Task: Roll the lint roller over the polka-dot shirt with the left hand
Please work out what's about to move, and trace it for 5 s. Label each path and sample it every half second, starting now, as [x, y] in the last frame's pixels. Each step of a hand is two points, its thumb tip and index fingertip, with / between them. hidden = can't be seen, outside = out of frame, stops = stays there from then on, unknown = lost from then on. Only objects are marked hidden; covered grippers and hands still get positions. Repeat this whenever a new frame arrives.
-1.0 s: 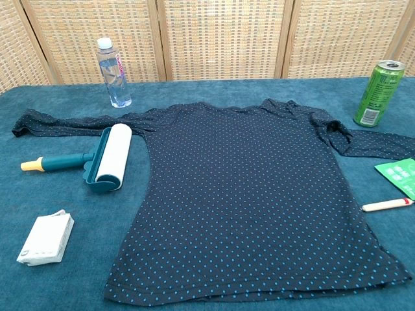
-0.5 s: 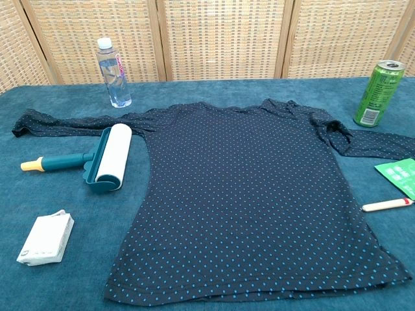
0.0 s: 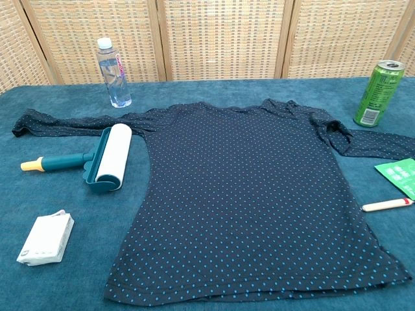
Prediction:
teal lint roller: [93, 159] [93, 159] [93, 159] [93, 159] [93, 159] [93, 159] [94, 157] [107, 136] [127, 135] [143, 147] [177, 153]
left robot hand: outside outside [0, 141]/[8, 116] [31, 150]/[40, 126] [46, 163]/[52, 146] [54, 173]/[60, 155] [53, 170]/[59, 154] [64, 143]/[68, 128] [84, 137]/[90, 122] [103, 145]/[109, 131] [136, 152]/[141, 137]

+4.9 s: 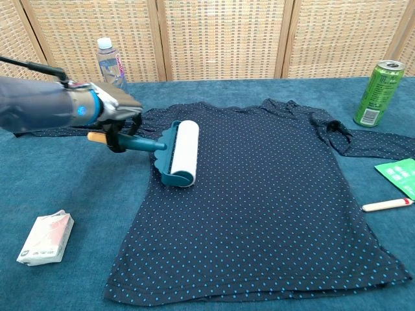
teal lint roller: [164, 152] [227, 159] [219, 159] [158, 152] [157, 150] [197, 153] [196, 154] [155, 151] [121, 150] [105, 157] [101, 157]
left robot hand: [124, 150]/[130, 136] [182, 159]/[188, 143] [176, 159]/[182, 143] [116, 154]/[123, 139] [114, 153]/[121, 138] [154, 160]/[160, 143] [153, 161]/[160, 145] [112, 155]/[117, 139] [77, 150]/[84, 134] [65, 153]/[88, 116] [74, 137]/[97, 83]

